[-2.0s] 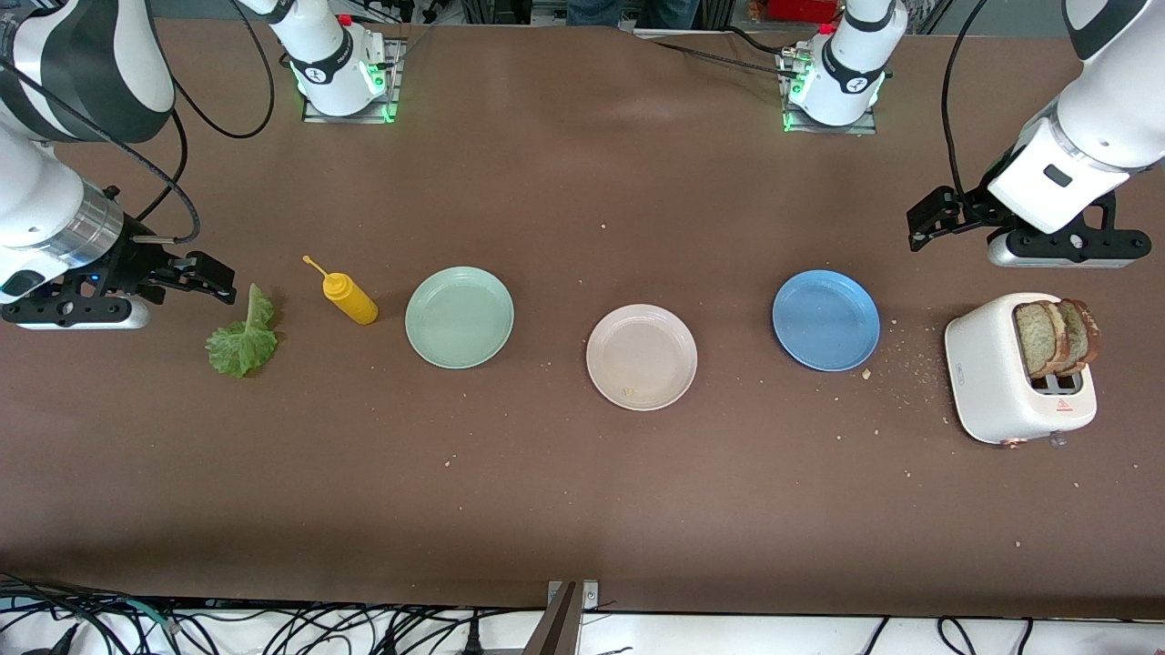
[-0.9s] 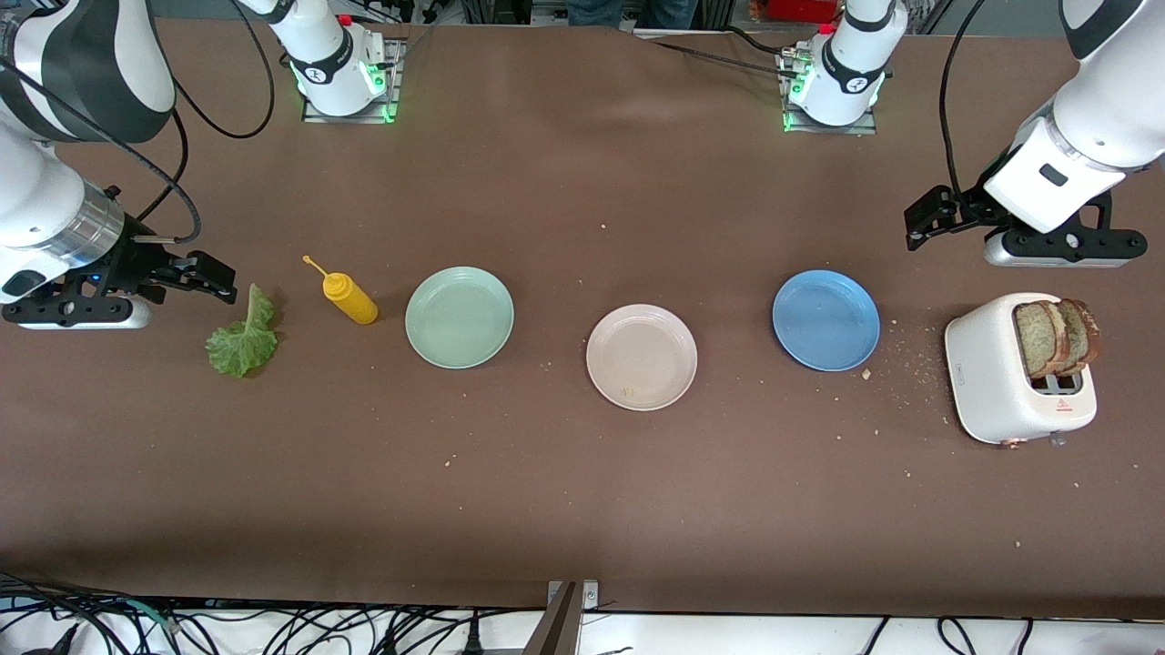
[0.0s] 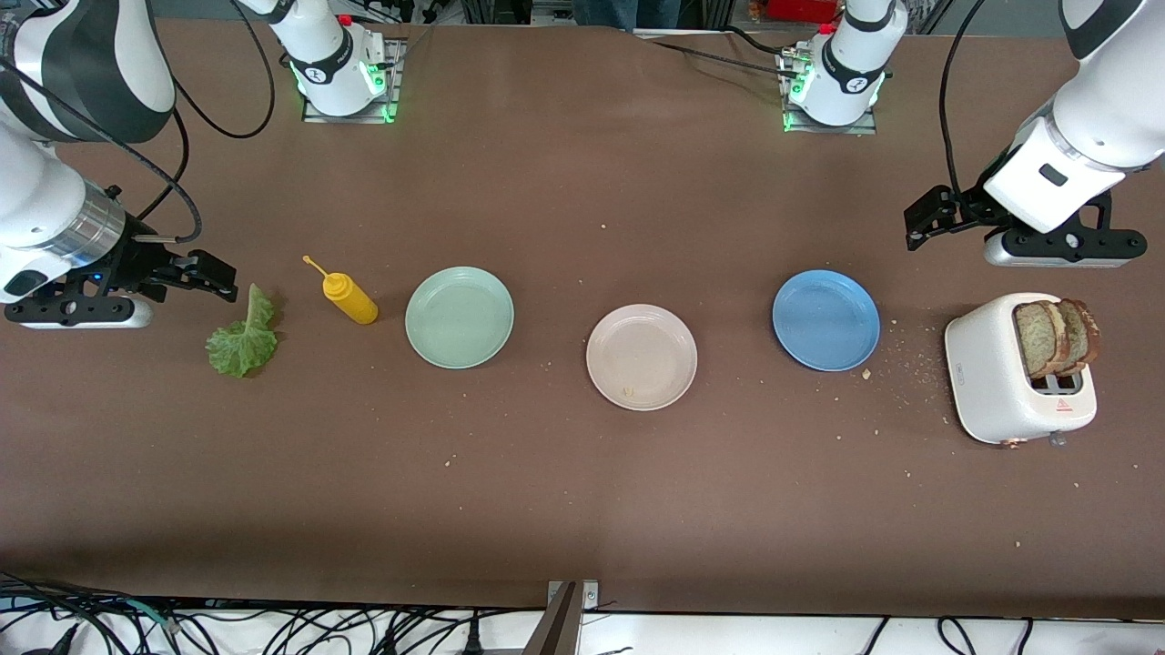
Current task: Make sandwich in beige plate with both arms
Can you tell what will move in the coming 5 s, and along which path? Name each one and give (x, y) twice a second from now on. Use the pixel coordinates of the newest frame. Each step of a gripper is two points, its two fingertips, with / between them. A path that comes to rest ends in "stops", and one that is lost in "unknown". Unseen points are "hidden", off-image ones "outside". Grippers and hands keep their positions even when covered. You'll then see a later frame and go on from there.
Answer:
robot's left gripper: (912, 242)/(984, 244) (912, 242)/(984, 244) (912, 242)/(984, 244) (912, 242)/(984, 244) (913, 243)/(986, 244) (932, 241)/(1005, 241) stops

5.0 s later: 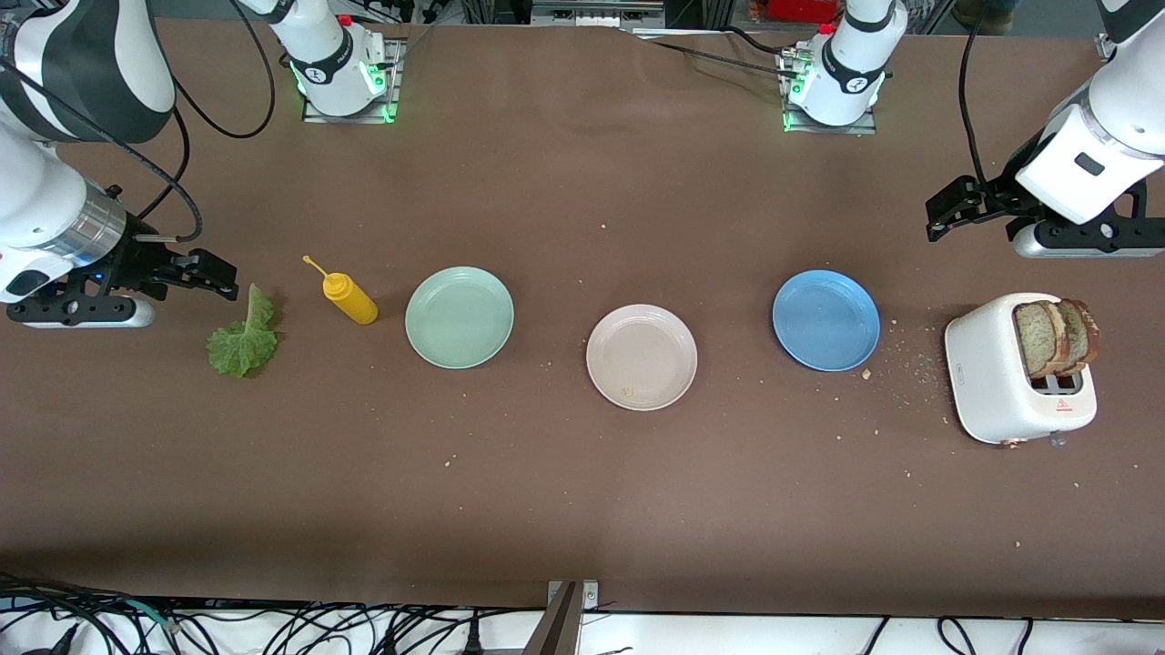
slice of bread: (1038, 340) (1038, 340) (1038, 340) (1038, 340) (1038, 340) (1038, 340) (1038, 340) (1038, 340) (1039, 337) (1030, 316) (928, 303)
robot's left gripper: (932, 233)/(1006, 233) (937, 239)/(1009, 238) (953, 259)/(1021, 254) (999, 285)/(1075, 278) (1004, 335)/(1074, 333) (1001, 345)/(1068, 344) (1009, 336)/(1075, 334) (1019, 333)/(1054, 332) (1043, 328)/(1051, 327) (1059, 287)/(1067, 286) (933, 274)/(941, 275)
robot's right gripper: (167, 294)/(232, 294) (167, 294)/(232, 294) (167, 294)/(232, 294) (166, 294)/(231, 294) (158, 295)/(224, 295) (145, 296)/(212, 297) stops

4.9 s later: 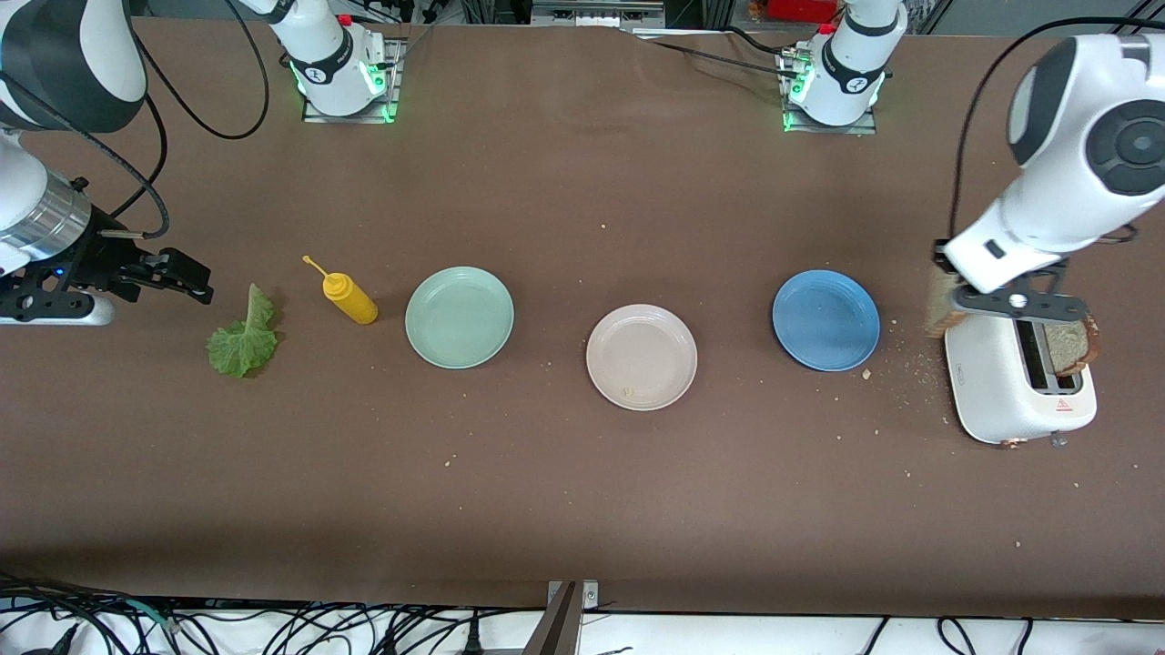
slice of bread: (947, 300) (822, 319) (697, 337) (648, 355) (633, 354) (635, 355) (642, 357) stops
robot's left gripper: (959, 275)/(968, 276) (798, 276)/(804, 277) (696, 325)/(701, 326) (662, 353)/(667, 353) (644, 347)/(648, 348) (638, 343)/(658, 351) (643, 341)/(680, 357) (689, 329)/(730, 352) (783, 313)/(834, 341) (884, 310)/(951, 335) (948, 276)/(1029, 294)

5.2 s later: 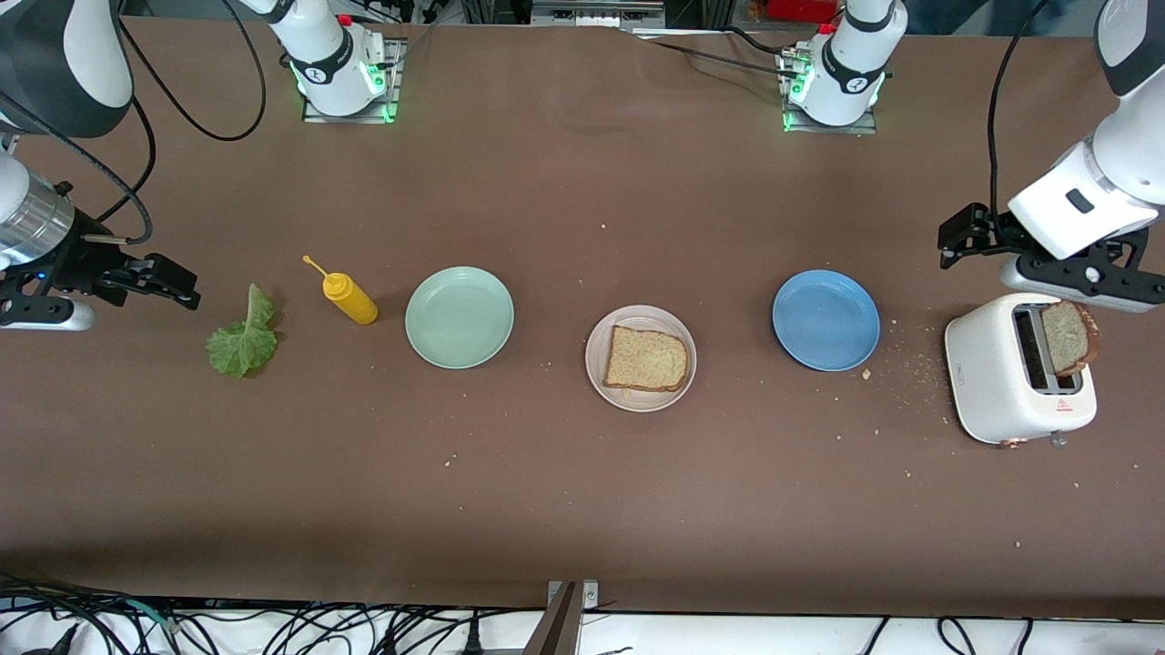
robot's left gripper: (946, 263)/(1024, 279) (945, 216)/(1022, 230) (922, 217)/(994, 230) stops
robot's right gripper: (126, 300)/(193, 304) (126, 300)/(193, 304) (126, 300)/(193, 304) (126, 300)/(193, 304) (124, 300)/(191, 304) (124, 300)/(191, 304) (124, 300)/(190, 304) (123, 300)/(189, 305) (180, 295)/(243, 299) (210, 303)/(272, 288) (222, 293)/(257, 247)

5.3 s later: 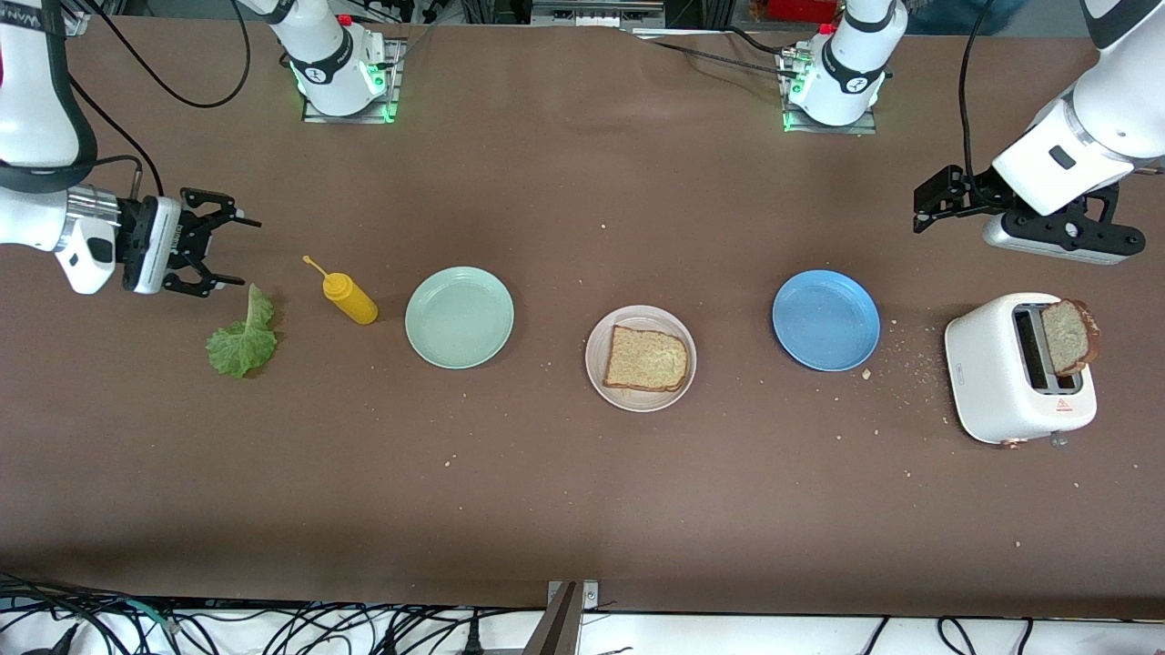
yellow mustard bottle: (348, 297) (348, 297) (348, 297) (348, 297) (348, 296) (349, 295) (353, 320) (381, 332) (434, 331) (488, 330) (529, 325)
robot's right gripper: (242, 280)/(257, 227) (272, 281)/(279, 232) (305, 296)/(312, 250) (326, 309)/(334, 263) (340, 315)/(348, 268) (359, 311)/(364, 281) (366, 327)/(369, 313) (367, 349)/(368, 344) (403, 359)/(405, 354) (466, 343)/(468, 339) (526, 331)/(527, 328)

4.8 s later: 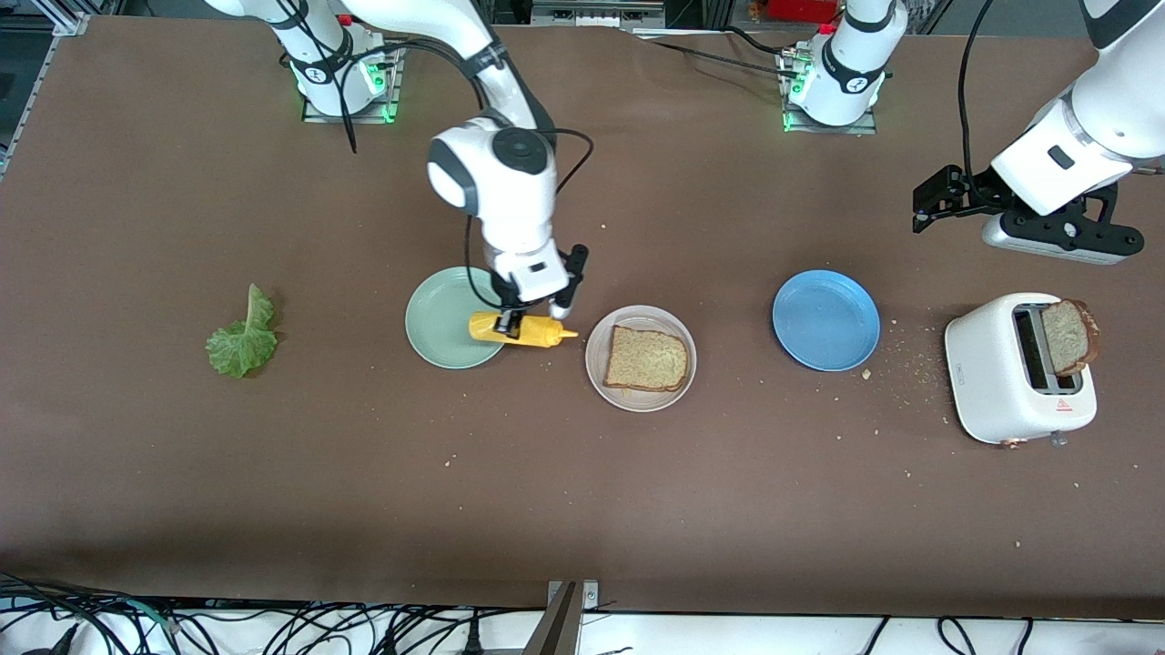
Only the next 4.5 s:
yellow mustard bottle: (517, 329) (540, 322) (547, 327) (536, 341) (491, 346) (438, 347) (352, 358) (349, 336) (340, 308) (337, 294)
robot's right gripper: (511, 336)/(513, 332) (534, 326)/(535, 323) (543, 333)/(544, 330) (531, 345)/(531, 343) (484, 360)/(487, 356) (421, 348)/(423, 342) (357, 355)/(358, 349) (363, 336)/(362, 331) (358, 309)/(357, 304) (352, 293)/(350, 289)

